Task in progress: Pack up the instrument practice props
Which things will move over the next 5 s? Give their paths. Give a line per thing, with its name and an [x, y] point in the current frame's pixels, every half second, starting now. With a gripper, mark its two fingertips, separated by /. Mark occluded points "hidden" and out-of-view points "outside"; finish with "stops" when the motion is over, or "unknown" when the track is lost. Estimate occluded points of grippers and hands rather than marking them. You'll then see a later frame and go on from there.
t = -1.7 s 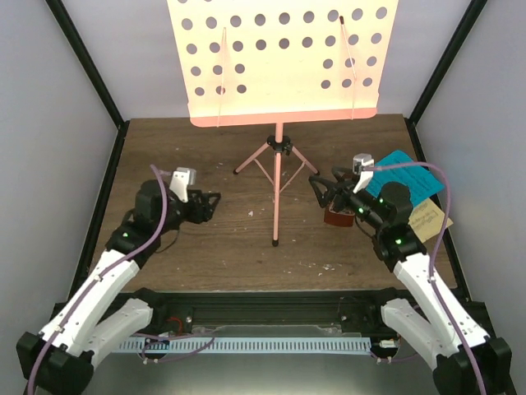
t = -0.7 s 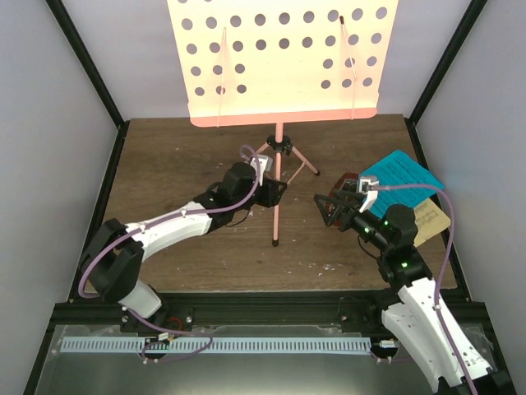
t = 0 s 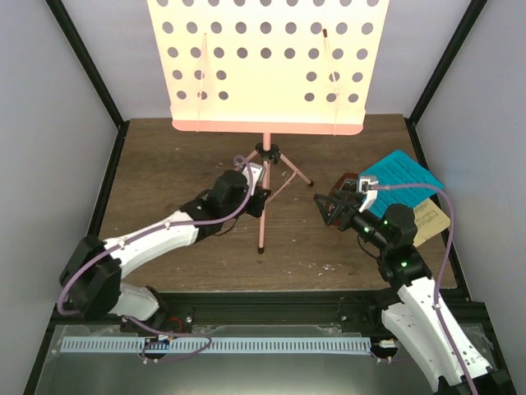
pink perforated music stand: [268, 114] [260, 122] [255, 128] [255, 128] [255, 128] [255, 128] [252, 130] [247, 132] [249, 133] [259, 139] [260, 144]
robot's left gripper: [266, 191]/[269, 192] [254, 204]/[259, 207] [246, 198]/[261, 204] [244, 198]/[254, 201] [248, 201]/[258, 205] [252, 202]/[261, 206] [258, 207]/[261, 209] [253, 212]/[256, 215] [256, 213]/[258, 216] [247, 213]/[258, 225] [242, 203]/[261, 222]
robot's right gripper: [316, 196]/[334, 191] [315, 192]/[334, 188] [299, 182]/[309, 175] [271, 161]/[274, 151] [260, 152]/[260, 139] [252, 148]/[251, 139] [250, 145]/[249, 139] [245, 156]/[244, 150] [241, 169]/[241, 164] [248, 179]/[248, 173] [249, 186]/[248, 180]

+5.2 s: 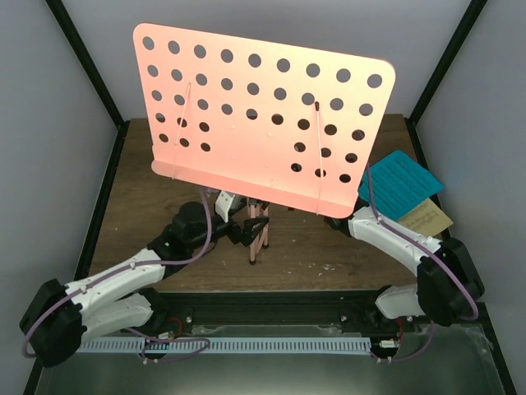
pink perforated music stand: [263, 144] [279, 137] [288, 131] [299, 129] [301, 144] [294, 171] [259, 191] [244, 207] [248, 205] [254, 196] [254, 198]
robot's left gripper: [249, 200]/[269, 219] [258, 196]/[275, 213] [264, 201]/[277, 214] [266, 206]/[275, 216] [256, 219]/[264, 228] [249, 236]/[258, 242] [243, 239]/[253, 241] [230, 252]/[241, 252] [234, 245]/[245, 245] [239, 235]/[251, 235] [250, 196]/[272, 199]
robot's right gripper: [250, 186]/[250, 180] [255, 183]/[256, 177] [258, 179]/[259, 173] [264, 172]/[267, 168] [266, 170]/[268, 168] [264, 184]/[267, 184] [273, 188]/[282, 187] [283, 210]/[300, 202] [295, 225]/[316, 220] [302, 215]/[325, 210] [307, 201]/[332, 197]

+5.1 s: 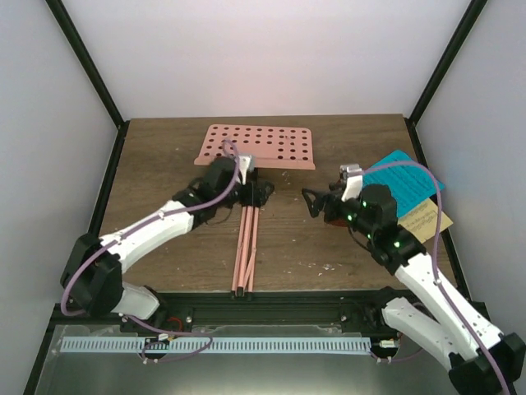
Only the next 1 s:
robot's left gripper: [251, 182]/[272, 186] [126, 179]/[148, 166] [133, 210]/[157, 199]
robot's right gripper: [304, 189]/[331, 184] [393, 165]/[418, 179] [375, 191]/[402, 199]

